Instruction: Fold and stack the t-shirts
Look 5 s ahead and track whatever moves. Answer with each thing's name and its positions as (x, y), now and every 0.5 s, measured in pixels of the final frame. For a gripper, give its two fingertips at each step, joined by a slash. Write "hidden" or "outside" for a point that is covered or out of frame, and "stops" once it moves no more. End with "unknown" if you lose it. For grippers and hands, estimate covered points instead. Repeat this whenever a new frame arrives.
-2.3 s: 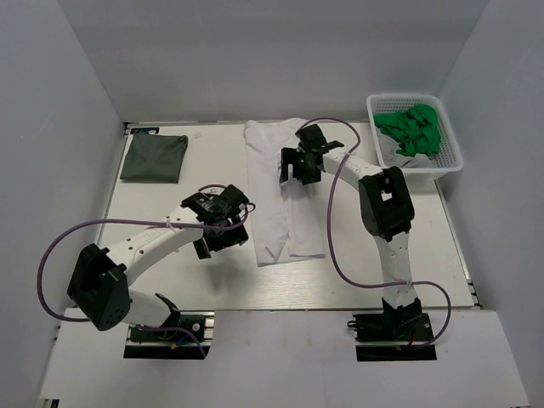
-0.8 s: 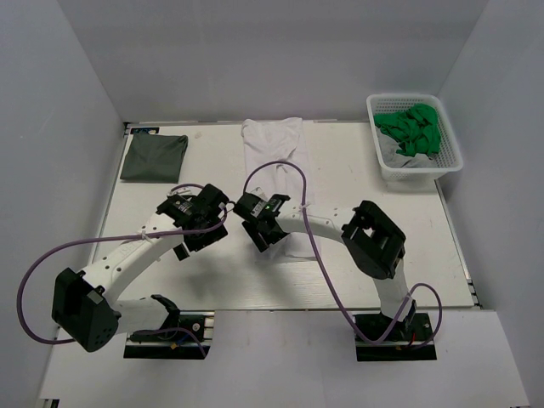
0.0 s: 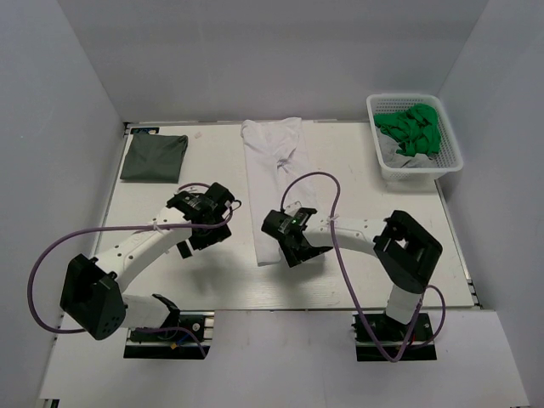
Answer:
robot's left gripper: (191, 253)/(219, 240) (196, 252)/(224, 239) (196, 253)/(223, 240) (198, 250)/(226, 239) (207, 248)/(235, 238) (225, 250)/(253, 241) (242, 266)/(268, 260) (248, 264)/(267, 260) (259, 264)/(264, 263) (256, 270)/(256, 270) (255, 257)/(255, 257)
robot's right gripper: (301, 260)/(325, 249) (264, 240)/(289, 229) (297, 244)/(322, 237) (301, 246)/(326, 239) (288, 241)/(313, 234) (293, 251)/(318, 243) (308, 245)/(334, 242) (307, 253)/(330, 255) (316, 259)/(319, 259) (318, 261)/(318, 261) (313, 255)/(313, 255)

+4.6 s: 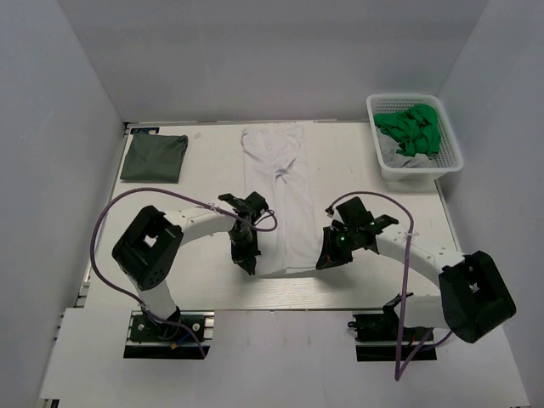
white t-shirt: (281, 201) (278, 188) (280, 180) (280, 178) (280, 177) (279, 175) (278, 174) (278, 174) (276, 178) (270, 181) (270, 181)
robot's left gripper: (253, 273)/(253, 273) (258, 243)/(258, 243) (259, 198)/(259, 198) (254, 187)/(254, 187) (256, 190)/(256, 190) (250, 185)/(253, 184) (227, 180)/(250, 169) (260, 194)/(283, 185) (254, 224)/(275, 212) (243, 223)/(267, 214) (223, 219)/(249, 212)
robot's right gripper: (317, 267)/(317, 267) (308, 235)/(308, 235) (307, 196)/(307, 196) (305, 182)/(305, 182) (301, 181)/(301, 181) (301, 180)/(301, 180) (291, 167)/(311, 172) (288, 184)/(305, 190) (287, 205)/(302, 213) (292, 204)/(309, 209) (298, 214)/(317, 216)

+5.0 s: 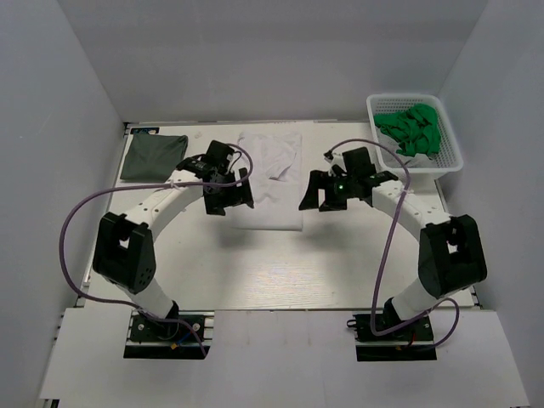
white t-shirt: (270, 181) (270, 181) (270, 181) (270, 181) (270, 181) (270, 181) (271, 187) (274, 211) (275, 228) (274, 228) (273, 221)
robot's left gripper: (226, 213)/(252, 206) (220, 229)/(246, 222) (229, 231)/(243, 226) (233, 230)/(244, 226) (232, 230)/(244, 225) (233, 228)/(243, 224) (238, 226)/(238, 226) (232, 247)/(232, 247) (229, 239)/(229, 239) (236, 211)/(236, 211) (247, 191)/(247, 191)
robot's right gripper: (299, 208)/(318, 210) (289, 231)/(309, 235) (289, 227)/(300, 231) (293, 228)/(295, 228) (294, 228)/(294, 228) (295, 228)/(295, 228) (297, 229)/(297, 229) (308, 254)/(308, 254) (310, 266)/(310, 266) (306, 247)/(306, 247) (305, 227)/(305, 227)

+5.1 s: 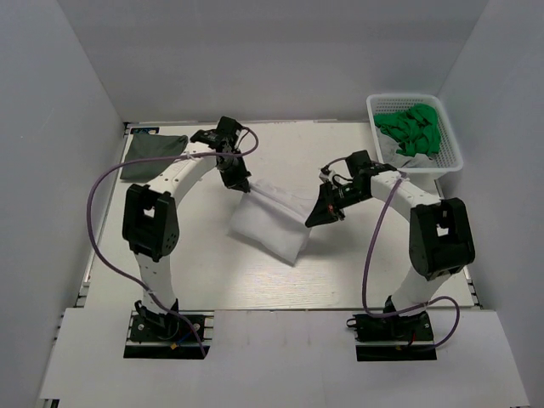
white t-shirt: (273, 220) (276, 213) (276, 213) (276, 225) (282, 233) (283, 233) (278, 227) (277, 226) (277, 226) (275, 223) (271, 219)
robot's left gripper: (247, 190)/(247, 190) (240, 173)/(263, 162) (251, 179)/(273, 170) (250, 210)/(272, 201) (250, 218)/(274, 211) (248, 210)/(272, 204) (243, 200)/(266, 192) (234, 192)/(258, 186) (248, 197)/(248, 197) (251, 188)/(251, 188) (246, 190)/(254, 187)
robot's right gripper: (306, 224)/(306, 224) (306, 186)/(319, 197) (299, 190)/(315, 199) (293, 206)/(309, 215) (296, 205)/(313, 209) (289, 202)/(305, 206) (288, 202)/(303, 209) (295, 188)/(312, 193) (298, 201)/(317, 207) stops

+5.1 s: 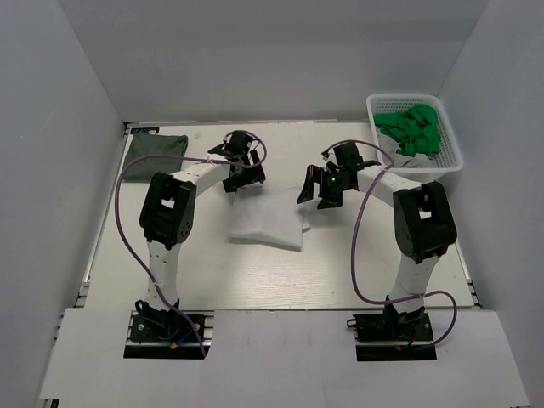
white t-shirt: (269, 217) (265, 215) (265, 216) (265, 217) (265, 217) (265, 217) (265, 209) (254, 207) (223, 190) (185, 157) (166, 147)
robot's left gripper: (237, 190)/(260, 182) (204, 184)/(229, 174) (181, 220)/(207, 205) (190, 214)/(216, 200) (216, 212)/(241, 204) (227, 221)/(249, 217) (240, 209)/(247, 207) (233, 201)/(234, 201) (205, 173)/(206, 173) (176, 142)/(177, 142) (157, 118)/(158, 119)
robot's right gripper: (298, 201)/(317, 207) (272, 202)/(290, 201) (238, 237)/(250, 236) (240, 238)/(250, 238) (263, 187)/(271, 184) (283, 187)/(294, 187) (292, 191)/(303, 193) (298, 192)/(309, 193) (300, 193)/(312, 194) (296, 186)/(308, 189) (294, 178)/(306, 183)

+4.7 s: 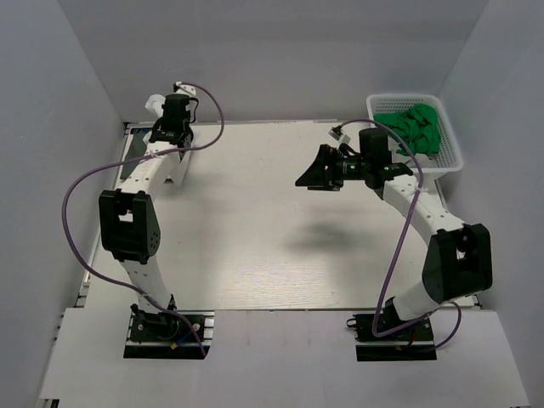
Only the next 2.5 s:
white t-shirt: (170, 145) (163, 149) (157, 152) (152, 154) stops
robot's left gripper: (166, 128)/(167, 128) (153, 124)/(154, 124) (124, 138)/(151, 138) (117, 137)/(144, 133) (172, 163)/(198, 155) (208, 195)/(236, 191)
robot's right gripper: (296, 182)/(307, 186) (294, 176)/(306, 182) (292, 171)/(304, 178) (292, 169)/(304, 176) (308, 190)/(327, 195) (332, 215)/(355, 220)

